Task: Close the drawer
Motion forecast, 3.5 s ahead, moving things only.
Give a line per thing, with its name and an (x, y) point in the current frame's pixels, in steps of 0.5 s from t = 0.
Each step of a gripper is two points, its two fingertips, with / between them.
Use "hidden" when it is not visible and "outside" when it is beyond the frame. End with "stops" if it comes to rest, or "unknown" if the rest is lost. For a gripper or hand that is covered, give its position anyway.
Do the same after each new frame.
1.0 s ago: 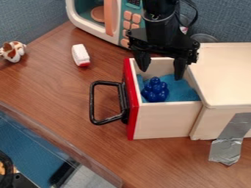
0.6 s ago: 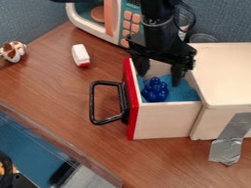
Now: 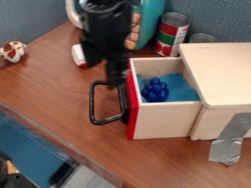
red-fronted wooden drawer with black handle: (161, 98) (161, 98) (161, 98) (164, 98) (176, 98) (192, 98) (205, 97) (218, 97)
blue toy berry cluster: (155, 91) (155, 91) (155, 91) (158, 91) (169, 91) hidden hidden hidden
blue cloth: (169, 89) (169, 89) (169, 89) (172, 89) (183, 89) hidden hidden hidden
black robot gripper: (93, 67)/(111, 88) (75, 82)/(87, 101) (69, 92)/(75, 111) (78, 105)/(82, 124) (91, 110)/(95, 129) (101, 107)/(107, 126) (104, 104)/(111, 123) (106, 102)/(116, 121)

